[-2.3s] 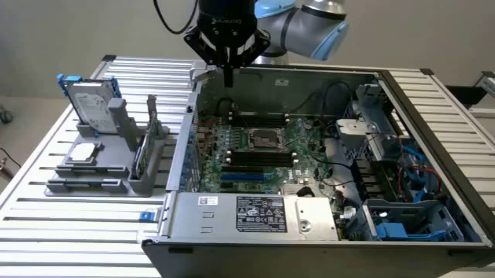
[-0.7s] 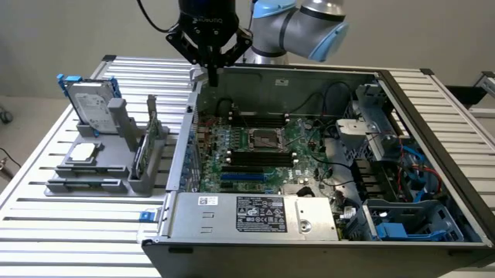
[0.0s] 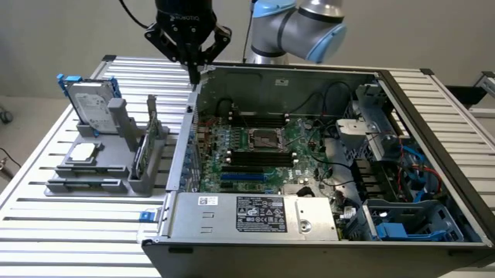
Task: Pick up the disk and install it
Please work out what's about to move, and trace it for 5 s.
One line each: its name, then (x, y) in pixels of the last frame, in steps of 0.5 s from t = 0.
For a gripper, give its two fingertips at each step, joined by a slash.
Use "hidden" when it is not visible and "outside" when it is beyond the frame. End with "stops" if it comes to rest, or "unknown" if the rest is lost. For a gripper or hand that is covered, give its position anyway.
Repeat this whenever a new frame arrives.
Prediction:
gripper: (197, 84)/(196, 84) (184, 80)/(184, 80) (172, 77)/(172, 77) (160, 76)/(160, 76) (148, 75)/(148, 75) (137, 75)/(137, 75) (126, 74)/(126, 74) (116, 74)/(116, 74) (106, 73)/(105, 73) (96, 72)/(96, 72) (87, 71)/(86, 71)

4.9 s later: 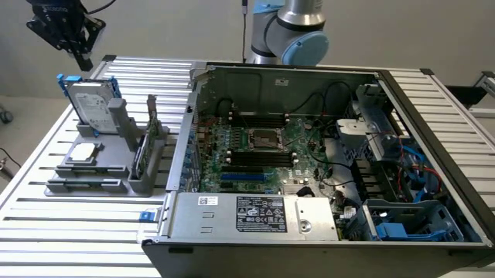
gripper: (89, 71)/(88, 71) (79, 70)/(79, 70) (73, 68)/(73, 68) stops

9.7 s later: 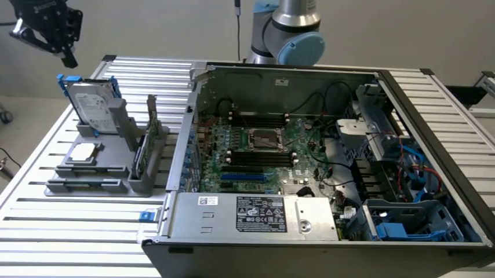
gripper: (73, 69)/(73, 69) (73, 69)/(73, 69) (73, 70)/(73, 70) (73, 70)/(73, 70) (72, 70)/(72, 70) (72, 70)/(72, 70) (73, 68)/(70, 72) (74, 66)/(68, 75) (74, 67)/(68, 77) (76, 71)/(70, 81) (78, 74)/(72, 84)

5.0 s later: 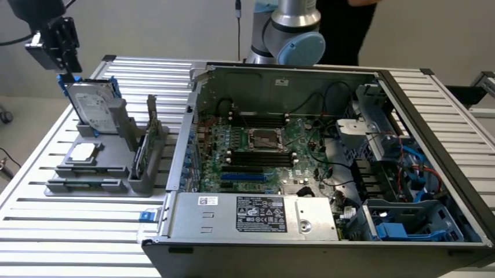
gripper: (78, 74)/(72, 84) (79, 75)/(72, 86) (79, 77)/(72, 87) (80, 78)/(72, 88) (81, 80)/(73, 91) (81, 83)/(73, 93) (81, 85)/(74, 95) (82, 86)/(74, 96) stops

